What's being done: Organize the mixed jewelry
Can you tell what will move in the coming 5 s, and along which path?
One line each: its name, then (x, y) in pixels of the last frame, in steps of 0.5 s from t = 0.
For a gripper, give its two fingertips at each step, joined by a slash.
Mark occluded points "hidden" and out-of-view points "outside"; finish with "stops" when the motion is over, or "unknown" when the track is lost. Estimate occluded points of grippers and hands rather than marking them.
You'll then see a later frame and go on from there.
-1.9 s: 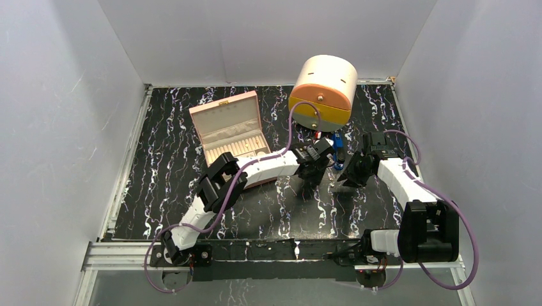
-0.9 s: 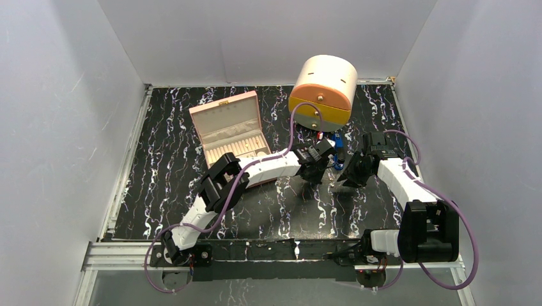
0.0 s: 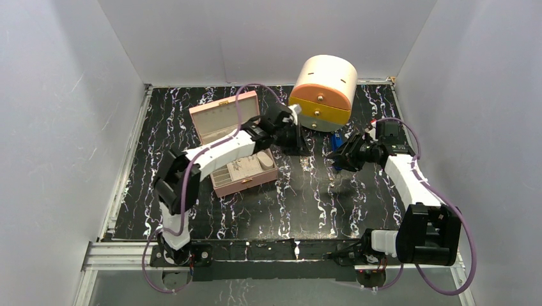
robot's left gripper: (311, 156)/(312, 156) (314, 137)/(315, 136) (313, 130)/(313, 130) (312, 133)/(313, 132) (312, 135)/(312, 134) (312, 133)/(312, 132) (311, 132)/(312, 131) (311, 131)/(311, 130) (297, 130)/(300, 126) (248, 131)/(264, 124) (204, 162)/(224, 153)
robot's right gripper: (328, 157)/(333, 163) (321, 133)/(322, 145) (316, 127)/(315, 138) (313, 127)/(312, 133) (312, 128)/(312, 130) (311, 128)/(311, 132) (311, 127)/(311, 129) (311, 127)/(311, 128) (311, 130)/(311, 131) (288, 129)/(288, 130) (247, 150)/(248, 150)

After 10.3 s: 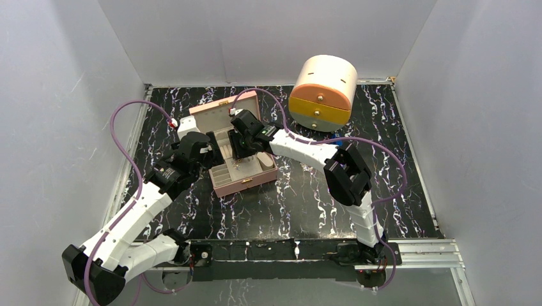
robot's left gripper: (197, 158)/(218, 152) (198, 158)/(219, 152) (198, 158)/(219, 152) (199, 158)/(220, 152) (212, 151)/(232, 145) (223, 147)/(241, 141) stops
robot's right gripper: (234, 157)/(241, 155) (234, 158)/(240, 156) (233, 160)/(240, 158) (244, 150)/(251, 149) (310, 153)/(319, 156) (327, 172)/(334, 174) (329, 177)/(334, 179) (330, 177)/(332, 177) stops

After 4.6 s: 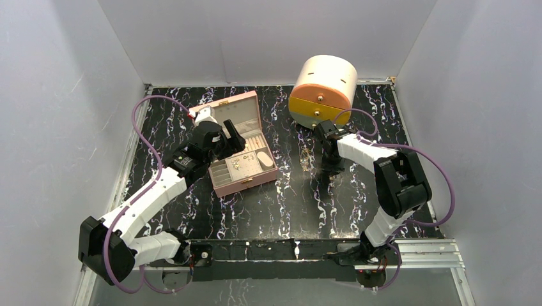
robot's left gripper: (226, 147)/(244, 140) (226, 147)/(244, 140) (226, 147)/(244, 140) (227, 148)/(245, 140) (238, 146)/(255, 140) (268, 148)/(282, 146) (296, 144)/(305, 145) (306, 143)/(310, 144) stops
robot's right gripper: (331, 174)/(332, 174) (330, 174)/(332, 174) (331, 175)/(331, 175) (330, 175)/(330, 175) (320, 167)/(320, 167) (311, 151)/(311, 151) (307, 141)/(307, 141) (306, 140)/(306, 140) (306, 139)/(306, 139) (307, 139)/(307, 139) (307, 136)/(308, 143)

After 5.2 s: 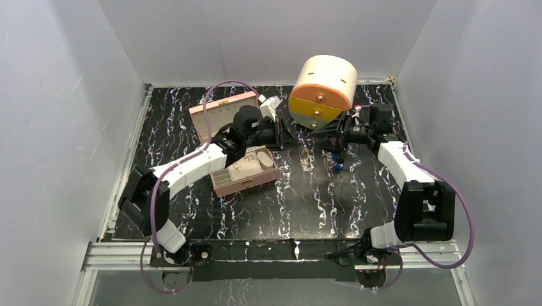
robot's left gripper: (299, 145)/(301, 145) (260, 159)/(263, 159) (244, 168)/(247, 167) (244, 166)/(247, 165) (244, 164)/(247, 163) (243, 164)/(246, 163) (243, 164)/(246, 163) (243, 165)/(246, 164) (243, 163)/(246, 162) (242, 159)/(246, 158) (239, 163)/(243, 162)
robot's right gripper: (313, 132)/(314, 144) (315, 140)/(318, 151) (316, 146)/(320, 156) (316, 149)/(321, 159) (316, 149)/(321, 159) (316, 149)/(321, 160) (317, 150)/(322, 160) (317, 152)/(322, 162) (319, 153)/(325, 162) (319, 159)/(327, 167) (317, 160)/(325, 167)

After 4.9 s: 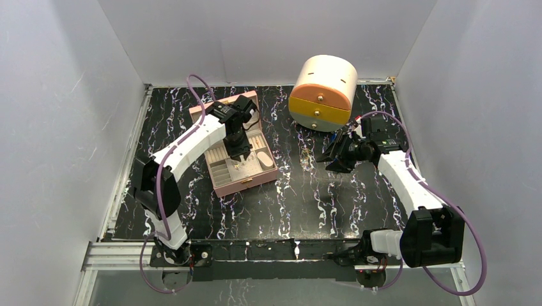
small gold earring: hidden hidden (246, 158) (246, 158) (246, 158) (247, 158) (249, 157) (256, 154) (259, 148) (258, 142) (257, 140)
robot's left gripper: (240, 160)/(245, 159) (238, 160)/(242, 159) (234, 157)/(243, 154) (239, 156)/(243, 154) (238, 158)/(242, 157) (238, 159)/(239, 159) (245, 157)/(246, 156) (254, 156)/(255, 155) (256, 148)/(256, 147) (256, 141)/(256, 139) (256, 140)/(255, 139)
robot's right gripper: (318, 160)/(326, 167) (313, 163)/(322, 169) (299, 162)/(310, 166) (299, 161)/(310, 165) (298, 160)/(309, 164) (299, 160)/(309, 164) (283, 150)/(293, 155) (262, 148)/(269, 152) (257, 142)/(263, 146) (255, 133)/(256, 137) (255, 133)/(256, 136)

